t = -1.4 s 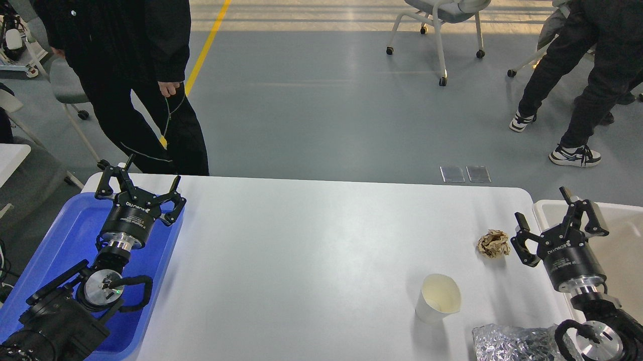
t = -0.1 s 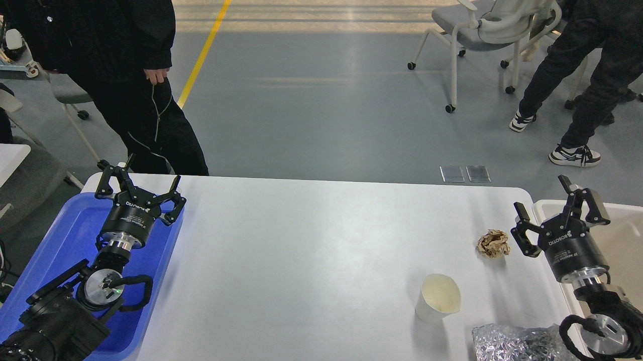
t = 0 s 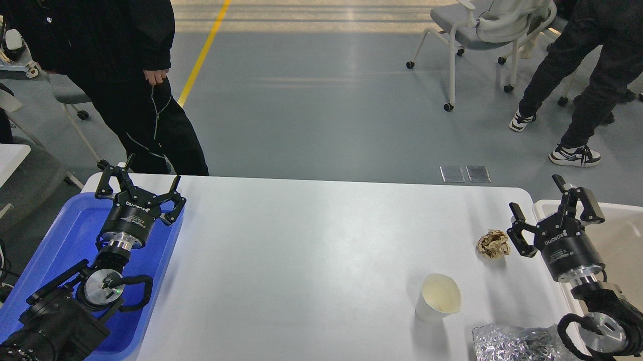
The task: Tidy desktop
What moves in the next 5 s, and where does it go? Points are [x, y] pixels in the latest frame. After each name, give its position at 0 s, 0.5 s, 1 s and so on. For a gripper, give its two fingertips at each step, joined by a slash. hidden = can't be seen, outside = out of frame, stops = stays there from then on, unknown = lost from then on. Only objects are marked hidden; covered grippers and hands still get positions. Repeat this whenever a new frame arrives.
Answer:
white paper cup: [437, 298] [437, 298] [437, 298] [437, 298] [437, 298] [437, 298] [437, 298] [434, 293] [430, 288] [454, 257] [488, 219]
robot's right gripper: [564, 174]/[524, 198] [534, 159]/[504, 191] [481, 175]/[478, 210] [457, 186]/[478, 205] [456, 219]/[486, 219] [443, 254]/[471, 246] [433, 272]/[460, 265] [433, 277]/[434, 277] [433, 273]/[433, 273] [459, 240]/[459, 240] [503, 192]/[503, 192]

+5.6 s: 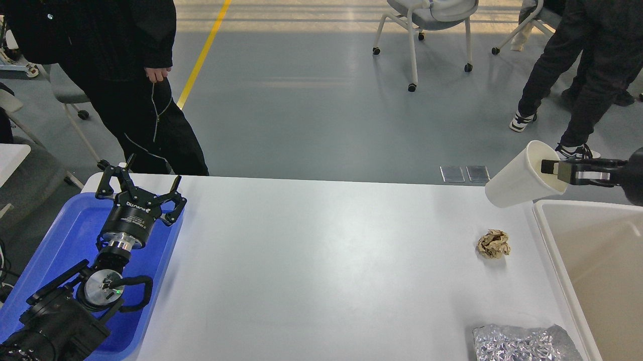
white paper cup: [525, 175] [568, 168] [628, 176] [635, 213] [632, 247] [630, 281] [625, 282] [620, 286] hidden hidden hidden
robot's right gripper: [534, 155]/[534, 155] [585, 149]/[585, 149] outside outside outside outside outside outside outside outside outside/[606, 217]

